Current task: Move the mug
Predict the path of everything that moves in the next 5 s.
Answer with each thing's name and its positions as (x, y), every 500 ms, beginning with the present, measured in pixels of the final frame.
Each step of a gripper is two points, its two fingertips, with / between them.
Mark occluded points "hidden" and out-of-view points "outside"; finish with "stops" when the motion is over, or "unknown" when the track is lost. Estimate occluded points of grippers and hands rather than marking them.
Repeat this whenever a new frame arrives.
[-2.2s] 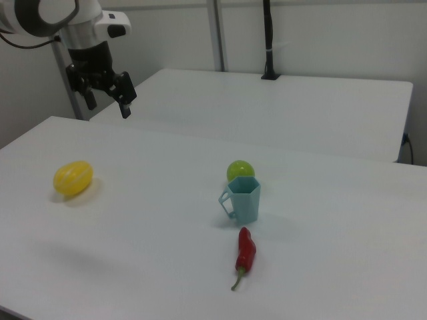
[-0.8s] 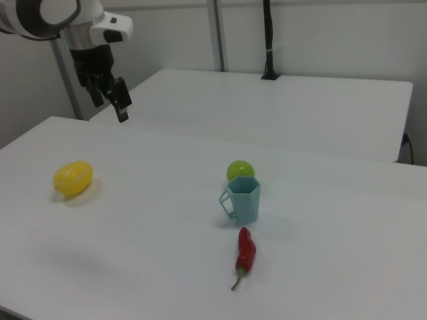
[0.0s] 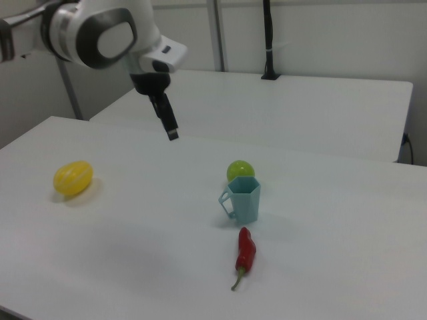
teal hexagonal mug: (242, 199) (242, 199) (242, 199) (242, 199) (242, 199) (242, 199) (245, 198) (247, 198) (246, 185) (245, 169) (243, 154)
gripper: (174, 138)/(164, 117) (201, 162)/(190, 142) (218, 191)/(208, 172) (224, 207)/(214, 187) (230, 213)/(220, 195) (232, 218)/(224, 202) (235, 219)/(229, 210) (234, 218)/(230, 213) (234, 217)/(231, 212) (235, 209)/(232, 204) (230, 175)/(226, 171)

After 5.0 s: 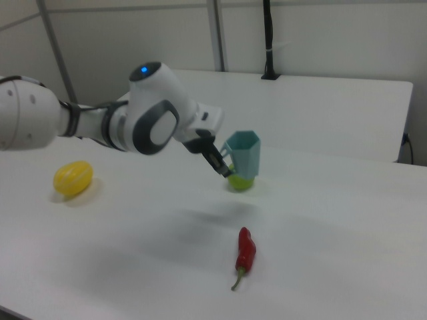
teal hexagonal mug: (243, 154) (199, 130) (166, 139) (141, 170) (134, 198) (132, 216) (132, 219) (131, 221) stops
gripper: (230, 175)/(226, 170) (188, 141)/(184, 136) (145, 153)/(140, 151) (132, 188)/(125, 187) (126, 224)/(119, 223) (127, 239)/(119, 238) (127, 241)/(118, 240) (131, 242)/(105, 237) (111, 194)/(84, 184) (76, 143)/(55, 130) (98, 124)/(71, 112)

